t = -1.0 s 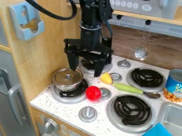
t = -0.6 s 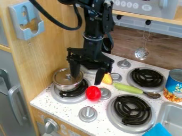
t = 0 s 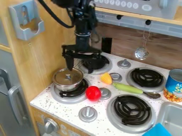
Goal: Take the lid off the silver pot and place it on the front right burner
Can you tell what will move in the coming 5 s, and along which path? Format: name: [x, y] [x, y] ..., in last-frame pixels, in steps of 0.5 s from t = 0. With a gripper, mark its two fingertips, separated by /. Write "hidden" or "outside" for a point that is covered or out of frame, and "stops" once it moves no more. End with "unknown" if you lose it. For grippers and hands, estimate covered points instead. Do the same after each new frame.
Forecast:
silver pot lid: [68, 77] [68, 77] [68, 77] [68, 77] [68, 77] [68, 77] [68, 77] [83, 83] [98, 88] [111, 95] [120, 105]
black robot gripper: [70, 70]/[90, 73] [66, 70]/[84, 70] [61, 69]/[78, 69] [60, 72]/[77, 73] [58, 75]/[75, 77] [63, 77]/[72, 78] [65, 78]/[71, 78] [79, 83]/[86, 84] [93, 89]/[101, 90] [106, 95]/[114, 96] [114, 105]/[122, 107]

